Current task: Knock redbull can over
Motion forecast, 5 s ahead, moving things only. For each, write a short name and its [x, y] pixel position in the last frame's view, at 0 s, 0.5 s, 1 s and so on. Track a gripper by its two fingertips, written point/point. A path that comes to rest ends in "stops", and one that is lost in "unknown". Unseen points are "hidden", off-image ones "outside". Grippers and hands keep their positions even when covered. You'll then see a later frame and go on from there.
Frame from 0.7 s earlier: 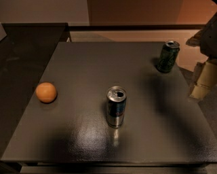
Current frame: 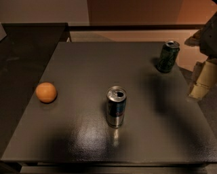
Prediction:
blue and silver Red Bull can: [116, 107] [116, 107] [116, 107] [116, 107] [116, 107] [116, 107] [116, 107] [116, 107] [116, 106] [117, 102] [120, 95]
robot gripper: [185, 43]/[190, 100] [169, 51]/[175, 111] [152, 60]/[161, 121] [137, 67]/[147, 130] [123, 72]/[132, 135] [120, 74]/[128, 136] [117, 76]/[124, 137] [114, 85]/[115, 127] [114, 90]/[109, 114] [115, 87]/[109, 109] [119, 79]/[112, 101]

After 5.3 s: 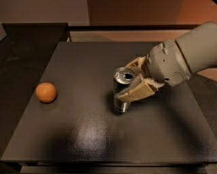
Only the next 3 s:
blue and silver Red Bull can: [123, 89] [130, 85] [136, 84] [142, 89] [148, 91] [152, 93] [153, 97]
robot gripper: [121, 73]/[115, 97] [128, 70]/[121, 92] [132, 71]/[127, 91] [137, 76]/[133, 96] [143, 80]/[140, 99] [147, 83]/[146, 102] [148, 88]/[147, 107]

